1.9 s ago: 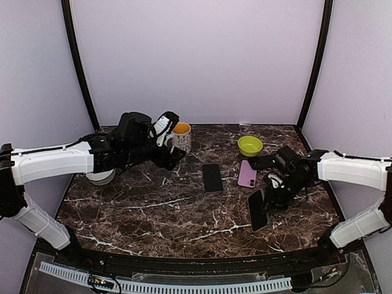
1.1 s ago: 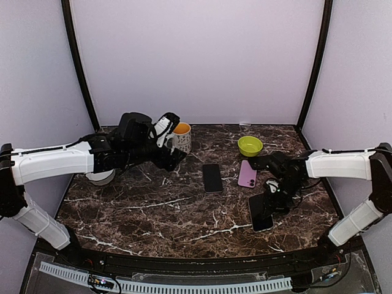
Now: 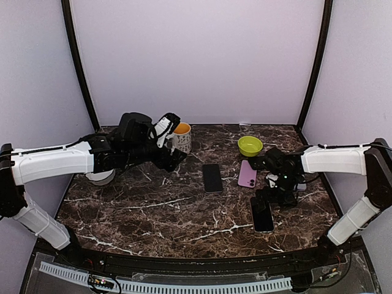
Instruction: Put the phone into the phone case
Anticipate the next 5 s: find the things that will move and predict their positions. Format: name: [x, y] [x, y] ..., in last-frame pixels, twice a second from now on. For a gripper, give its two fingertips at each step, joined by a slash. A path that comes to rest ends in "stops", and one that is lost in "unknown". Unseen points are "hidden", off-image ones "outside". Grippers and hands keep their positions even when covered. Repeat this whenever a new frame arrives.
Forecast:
robot's left gripper: [166, 141]/[185, 155] [167, 142]/[186, 157] [153, 145]/[173, 149] [131, 147]/[149, 141] [117, 154]/[135, 146] [117, 153]/[131, 146] [116, 157]/[127, 152] [116, 153]/[125, 149] [121, 152]/[123, 151] stops
robot's right gripper: [258, 210]/[281, 209] [261, 192]/[285, 191] [266, 186]/[290, 184] [265, 187]/[289, 183] [265, 188]/[289, 184] [266, 186]/[290, 183] [266, 188]/[290, 185] stops

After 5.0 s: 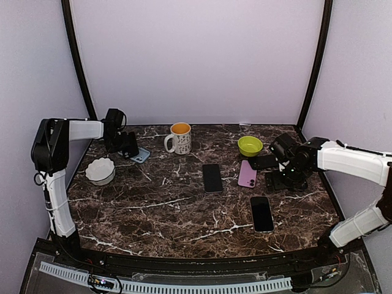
black phone case: [129, 145] [133, 129] [151, 122] [165, 125] [173, 132] [180, 147] [188, 162] [192, 170] [192, 171] [193, 170] [196, 165]
robot's left gripper: [121, 148]/[122, 148] [124, 132]/[124, 132] [142, 121]/[142, 121] [157, 120]/[158, 121] [165, 123]/[165, 123] [174, 136]/[174, 136] [186, 151]/[186, 152] [191, 155]/[191, 156] [192, 155]/[192, 156] [193, 154]/[193, 156] [194, 135]/[193, 162]
robot's right gripper: [268, 189]/[293, 187] [268, 189]/[293, 187] [268, 189]/[292, 187] [268, 189]/[292, 187] [269, 188]/[293, 186] [265, 177]/[290, 175] [239, 147]/[258, 147] [213, 156]/[227, 152] [206, 164]/[212, 162] [209, 163]/[210, 163] [213, 160]/[213, 160]

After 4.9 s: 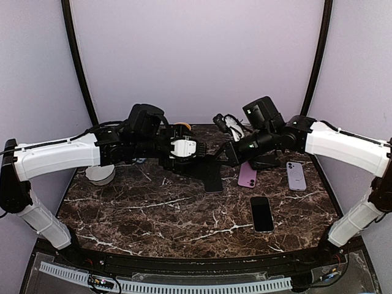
black phone case: [196, 167] [198, 152] [202, 133] [206, 123] [211, 112] [216, 101] [218, 98] [216, 103] [216, 121] [216, 132] [217, 141]
robot's left gripper: [194, 136]/[193, 163] [193, 121]/[199, 152] [197, 98]/[208, 123] [194, 91]/[206, 98] [179, 89]/[188, 88] [188, 97]/[191, 93] [204, 103]/[205, 102] [206, 105]/[206, 105] [206, 121]/[207, 122] [206, 132]/[207, 133] [203, 131]/[207, 134]
robot's right gripper: [212, 160]/[213, 160] [216, 151]/[217, 150] [219, 133]/[220, 133] [222, 128]/[223, 127] [232, 118]/[233, 117] [240, 109]/[241, 109] [238, 108]/[238, 108] [234, 114]/[238, 112] [235, 117]/[247, 111] [223, 129]/[230, 124] [225, 129]/[225, 128]

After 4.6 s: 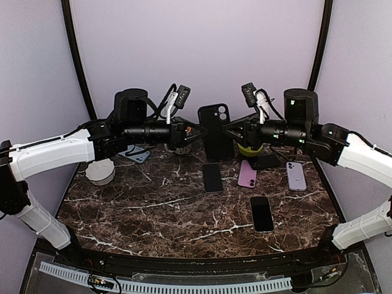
black phone case: [216, 133] [217, 142] [218, 152] [218, 171] [218, 193] [217, 207] [215, 214] [214, 221] [217, 224] stops
robot's left gripper: [206, 132]/[207, 133] [201, 130]/[208, 136] [178, 127]/[195, 137] [158, 140]/[178, 145] [159, 143]/[179, 147] [161, 146]/[180, 150] [163, 150]/[181, 154] stops
robot's right gripper: [223, 129]/[228, 126] [226, 128]/[227, 128] [226, 142]/[227, 142] [224, 171]/[225, 171] [226, 192]/[226, 192] [222, 204]/[223, 204] [221, 213]/[221, 213] [220, 218]/[221, 218] [223, 221]/[224, 221] [222, 220]/[227, 222] [222, 216]/[233, 220]

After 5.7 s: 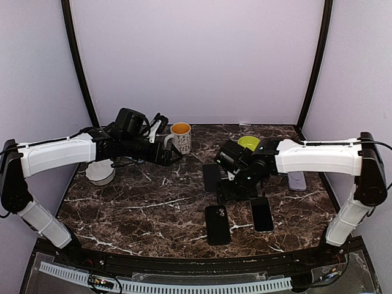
black-screen phone with purple edges: [213, 178] [213, 178] [213, 178] [213, 178] [213, 178] [213, 178] [213, 178] [213, 178] [214, 175] [213, 168] [211, 167]
robot's right gripper: [218, 201]/[239, 198] [206, 190]/[232, 182] [202, 178]/[226, 172] [204, 173]/[227, 169] [203, 176]/[226, 172] [202, 175]/[221, 173] [203, 174]/[220, 173] [204, 174]/[220, 173] [205, 171]/[222, 170] [207, 158]/[224, 157] [199, 154]/[218, 153]

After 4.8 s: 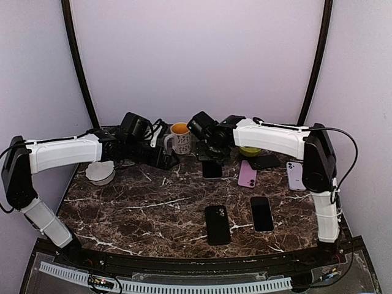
black-screen phone with purple edges: [212, 164] [209, 171] [211, 184] [215, 203] [217, 215] [217, 220] [217, 224] stops
robot's right gripper: [202, 156]/[220, 156] [196, 155]/[216, 155] [199, 172]/[220, 171] [204, 193]/[226, 191] [205, 207]/[226, 206] [206, 211]/[226, 210] [205, 216]/[225, 214] [207, 214]/[227, 212] [207, 216]/[227, 215] [207, 217]/[227, 216] [206, 218]/[229, 217]

